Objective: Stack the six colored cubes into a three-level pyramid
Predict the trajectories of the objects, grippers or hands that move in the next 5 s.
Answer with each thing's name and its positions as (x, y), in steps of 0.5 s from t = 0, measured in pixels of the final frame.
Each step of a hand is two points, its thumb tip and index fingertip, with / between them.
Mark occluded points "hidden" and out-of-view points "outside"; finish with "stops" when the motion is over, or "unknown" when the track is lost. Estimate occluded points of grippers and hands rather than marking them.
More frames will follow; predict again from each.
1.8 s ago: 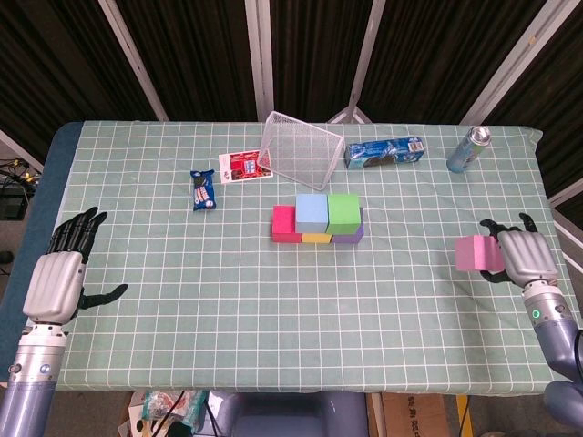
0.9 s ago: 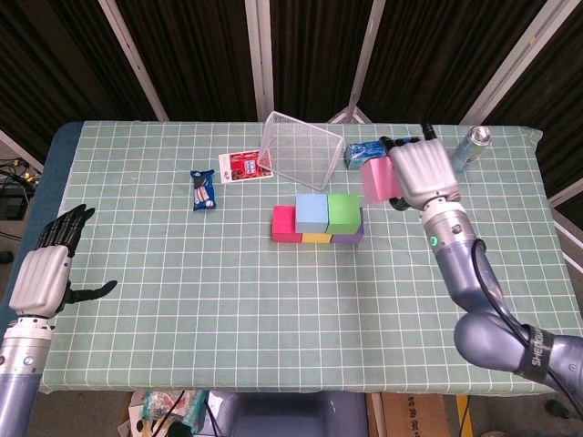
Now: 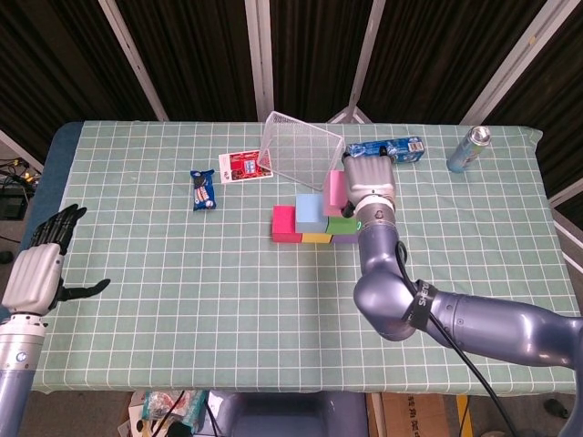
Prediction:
right robot hand: (344, 214)/(345, 159) (343, 215)/(341, 162) (340, 217)/(336, 165) (337, 218)/(333, 168) (337, 218)/(333, 168) (336, 218)/(332, 168) (335, 219)/(331, 168) (334, 219)/(331, 168) (335, 219)/(331, 165) (335, 218)/(331, 162) (337, 218)/(333, 161)

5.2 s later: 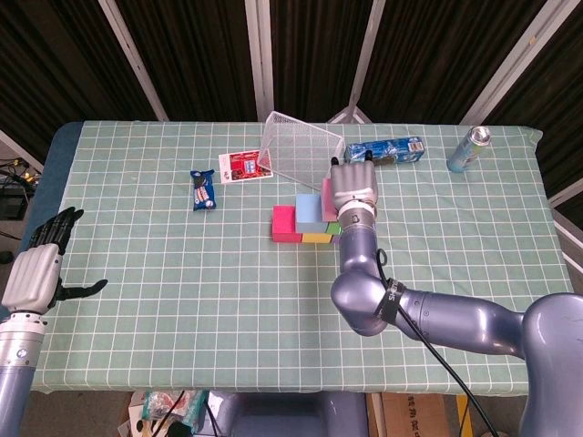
right robot hand: (338, 218)/(334, 160) (339, 218)/(336, 160) (338, 218)/(335, 160) (338, 219)/(333, 160) (338, 220)/(333, 161) (342, 222)/(335, 163) (380, 224)/(377, 156) (440, 248)/(450, 182) (451, 295)/(458, 235) (440, 313)/(442, 255) (421, 308)/(422, 252)

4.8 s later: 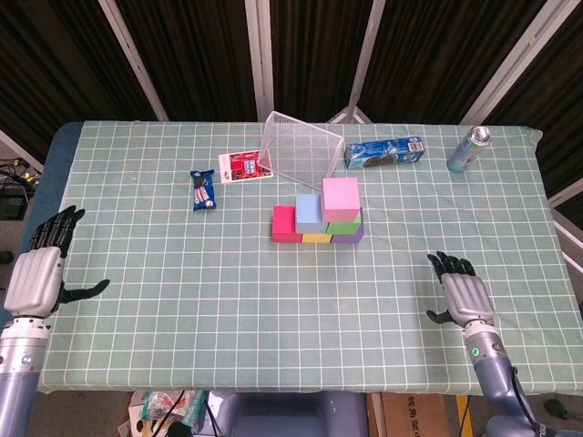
right robot hand: (427, 312)/(428, 255) (413, 302)/(412, 247) (398, 284)/(394, 241) (383, 277)/(380, 238) (372, 274)/(368, 236) (368, 275)/(364, 237) (365, 275)/(362, 238) (362, 276)/(359, 238) (365, 275)/(362, 237) (383, 273)/(380, 233) (413, 269)/(414, 223)

